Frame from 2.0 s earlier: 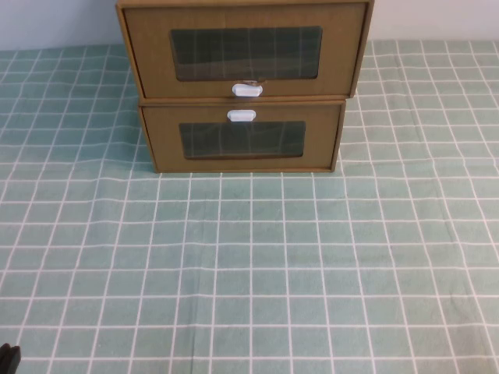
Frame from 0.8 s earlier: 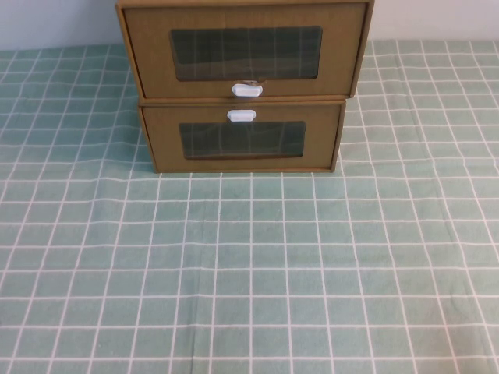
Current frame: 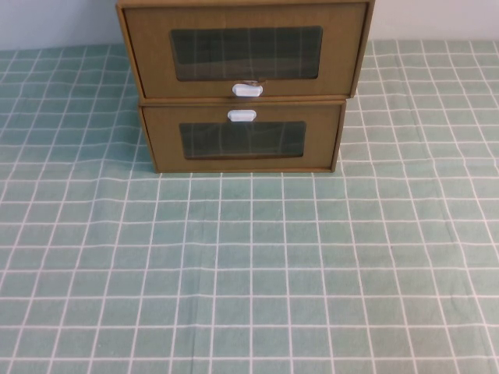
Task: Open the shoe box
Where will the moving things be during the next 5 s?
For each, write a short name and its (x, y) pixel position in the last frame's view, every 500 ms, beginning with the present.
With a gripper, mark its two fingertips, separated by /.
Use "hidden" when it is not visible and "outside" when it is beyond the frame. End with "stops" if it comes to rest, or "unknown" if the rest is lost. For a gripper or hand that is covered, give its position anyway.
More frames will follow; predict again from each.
brown cardboard shoe box drawer: (246, 52) (246, 52) (246, 52) (246, 52) (247, 54) (248, 61) stops
left gripper: outside outside outside outside outside outside (233, 3)/(214, 5) (226, 1)/(214, 4) (223, 0)/(213, 2) stops
right gripper: outside outside outside outside (413, 93)/(412, 83) (315, 103)/(314, 93) (305, 66)/(308, 54) (296, 109)/(315, 88) (281, 127)/(307, 117) (247, 113)/(274, 103) (237, 108)/(259, 98)

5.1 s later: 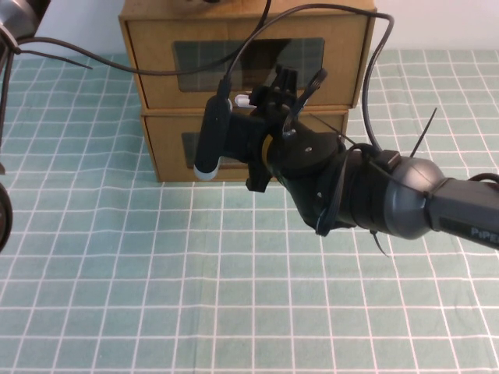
left gripper: (219, 0)/(210, 2) (218, 2)/(203, 3) (218, 2)/(203, 4) (213, 4)/(197, 6) (208, 5)/(191, 7) (204, 5)/(187, 8) (202, 3)/(185, 6) (202, 3)/(186, 6) (205, 5)/(188, 8) stops
right gripper: (235, 108)/(257, 97) (235, 102)/(246, 94) (241, 98)/(251, 93) (238, 103)/(248, 98) (235, 108)/(246, 102) (236, 118)/(247, 113) (242, 138)/(253, 131) (244, 141)/(257, 133) (240, 119)/(259, 110) (239, 110)/(257, 103) (241, 110)/(252, 106)

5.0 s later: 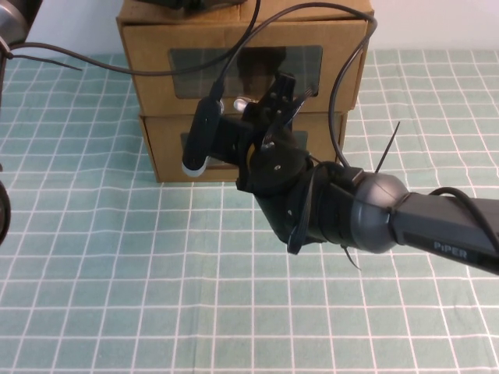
brown cardboard shoe box drawer: (246, 68) (246, 89) (246, 104) (245, 114) (240, 120) (242, 115) stops
left gripper: (206, 6)/(189, 9) (202, 3)/(185, 7) (201, 2)/(184, 5) (201, 2)/(184, 5) (201, 2)/(184, 5) outside outside outside outside (0, 328)/(5, 330) (0, 332)/(7, 334)
right gripper: (241, 110)/(252, 106) (243, 164)/(255, 161) (245, 201)/(257, 198) (243, 221)/(255, 217) (236, 232)/(249, 229) (227, 213)/(244, 205) (225, 169)/(241, 150) outside outside outside outside

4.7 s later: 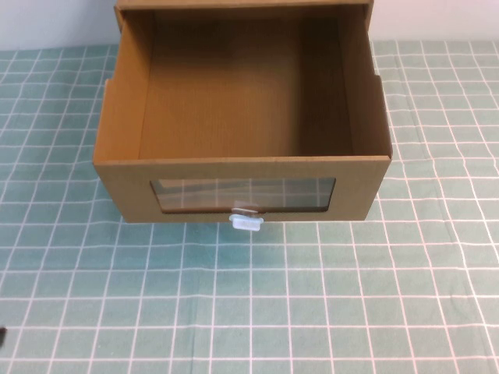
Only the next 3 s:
left gripper: (0, 328)/(5, 330) (1, 335)/(8, 337) (1, 343)/(11, 344) stops

